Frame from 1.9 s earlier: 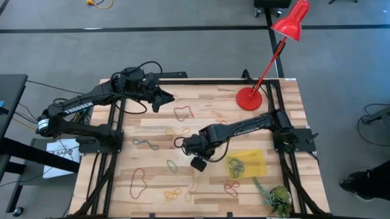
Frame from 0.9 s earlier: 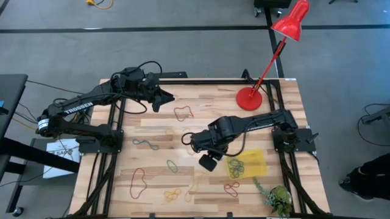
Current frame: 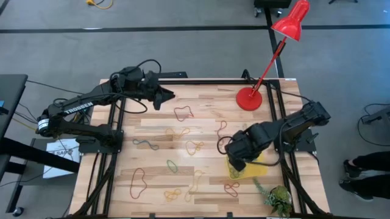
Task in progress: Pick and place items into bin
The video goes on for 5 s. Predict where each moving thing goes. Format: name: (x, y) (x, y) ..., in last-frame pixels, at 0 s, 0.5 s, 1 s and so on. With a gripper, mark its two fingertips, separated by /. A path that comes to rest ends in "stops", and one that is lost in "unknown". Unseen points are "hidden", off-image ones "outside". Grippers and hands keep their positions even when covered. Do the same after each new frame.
robot's left gripper: (174, 93)/(175, 96) (174, 91)/(176, 94) (174, 91)/(176, 93) (174, 90)/(175, 93) (167, 103)/(168, 106) (145, 123)/(146, 126) (148, 131)/(148, 135) (149, 139)/(148, 144) (151, 142)/(151, 146) stops
robot's right gripper: (249, 157)/(249, 157) (243, 162)/(243, 162) (236, 164)/(236, 164) (231, 163)/(234, 161) (222, 157)/(225, 155) (216, 142)/(219, 140) (208, 132)/(211, 130) stops

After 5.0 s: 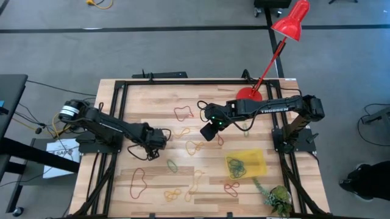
blue rubber band: hidden hidden hidden hidden hidden (173, 122) (177, 124) (179, 124) (190, 128) hidden hidden
robot's left gripper: (151, 142)/(152, 146) (152, 145)/(153, 149) (159, 150)/(159, 150) (169, 132)/(169, 132) (174, 116)/(174, 116) (175, 112)/(175, 112) (176, 112)/(176, 112) (176, 111)/(176, 112) (176, 105)/(178, 108) (175, 94)/(177, 97) (174, 90)/(177, 93)
robot's right gripper: (207, 131)/(209, 129) (207, 131)/(209, 129) (207, 131)/(209, 129) (189, 132)/(191, 129) (180, 120)/(181, 117) (178, 117)/(179, 114) (179, 116)/(179, 115) (181, 116)/(181, 116) (199, 129)/(199, 129) (228, 142)/(228, 142) (240, 163)/(240, 163)

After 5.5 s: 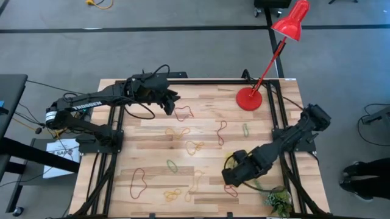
robot's left gripper: (177, 94)/(180, 97) (179, 95)/(181, 98) (179, 97)/(181, 101) (179, 97)/(181, 101) (178, 102)/(180, 105) (178, 106)/(180, 109) stops
robot's right gripper: (239, 178)/(239, 178) (234, 173)/(235, 173) (233, 169)/(235, 169) (231, 171)/(235, 170) (223, 153)/(227, 152) (218, 132)/(221, 130) (220, 132)/(223, 130) (216, 133)/(219, 131) (216, 133)/(219, 131) (216, 133)/(216, 133) (223, 133)/(223, 133)

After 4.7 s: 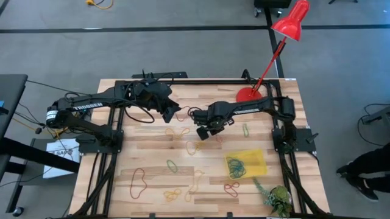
red rubber band: (219, 132) hidden hidden hidden (249, 165) (248, 165) (248, 165) (248, 164) (248, 161) stops
robot's right gripper: (214, 132)/(215, 132) (237, 138)/(237, 138) (253, 162)/(253, 162) (248, 163)/(248, 163) (246, 161)/(246, 161) (245, 163)/(249, 162) (236, 169)/(240, 168) (232, 196)/(235, 193) (232, 190)/(235, 188) (231, 185)/(234, 183) (230, 187)/(230, 187)

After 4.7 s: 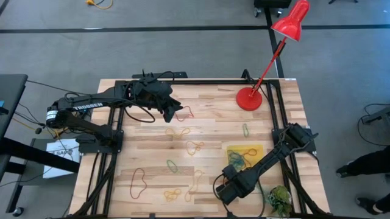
red rubber band: hidden (225, 187) hidden hidden hidden hidden (249, 159) stops
robot's left gripper: (181, 104)/(182, 107) (181, 104)/(183, 107) (181, 104)/(183, 107) (181, 104)/(183, 107) (181, 104)/(183, 107) (180, 103)/(182, 106) (174, 95)/(177, 98) (182, 109)/(184, 111) (187, 109)/(189, 112) (188, 112)/(190, 115) (189, 112)/(190, 115)
robot's right gripper: (231, 185)/(233, 184) (226, 193)/(226, 193) (246, 158)/(246, 158) (255, 157)/(255, 157) (251, 158)/(251, 158) (245, 158)/(249, 158) (248, 155)/(253, 155) (246, 142)/(252, 142) (243, 137)/(249, 137) (236, 135)/(242, 134) (216, 131)/(221, 130)

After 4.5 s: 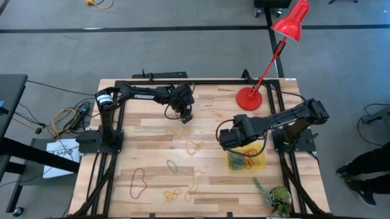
red rubber band: (183, 113) (183, 113) (183, 113) (183, 113) (184, 113) hidden (179, 111) (175, 106) (175, 108) (183, 112) (190, 116)
robot's left gripper: (188, 112)/(190, 115) (189, 112)/(190, 115) (190, 111)/(191, 114) (187, 113)/(188, 116) (192, 120)/(192, 120) (194, 111)/(194, 111) (179, 105)/(179, 105) (174, 105)/(174, 105) (175, 106)/(175, 106) (175, 101)/(175, 101) (173, 99)/(174, 101)
robot's right gripper: (236, 135)/(242, 134) (216, 131)/(221, 130) (213, 131)/(218, 130) (213, 131)/(218, 130) (213, 131)/(217, 130) (198, 128)/(202, 126) (182, 112)/(185, 108) (175, 107)/(177, 103) (174, 109)/(176, 105) (176, 108)/(176, 108) (188, 115)/(188, 115)

